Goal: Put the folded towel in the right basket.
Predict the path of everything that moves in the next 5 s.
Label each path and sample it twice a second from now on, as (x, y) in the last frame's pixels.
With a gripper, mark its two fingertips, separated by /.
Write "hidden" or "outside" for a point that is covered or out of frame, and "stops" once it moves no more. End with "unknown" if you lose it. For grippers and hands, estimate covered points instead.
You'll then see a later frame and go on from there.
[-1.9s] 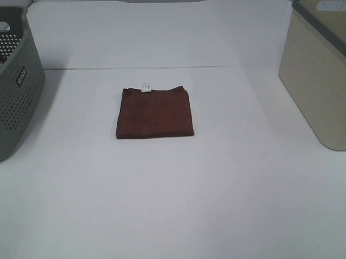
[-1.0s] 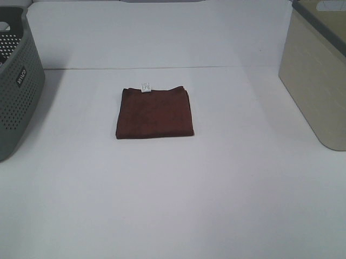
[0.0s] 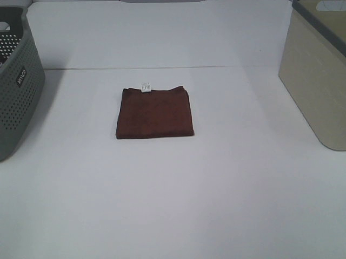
black robot gripper: outside outside outside outside outside outside outside (234, 67)/(266, 79) (212, 82)/(240, 95) (190, 96)/(214, 109) (174, 104)/(198, 114)

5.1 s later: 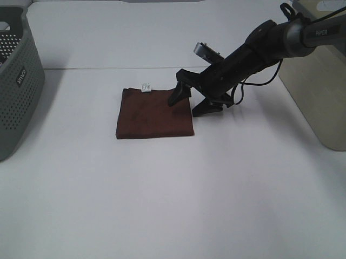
folded brown towel: (155, 113) (142, 115) (138, 114) (195, 78) (257, 24) (309, 10) hidden (342, 33) hidden hidden hidden
black robot gripper: (170, 105)/(194, 115) (160, 109)/(173, 114) (155, 106)/(158, 107) (169, 79)/(171, 80) outside outside outside outside outside outside outside

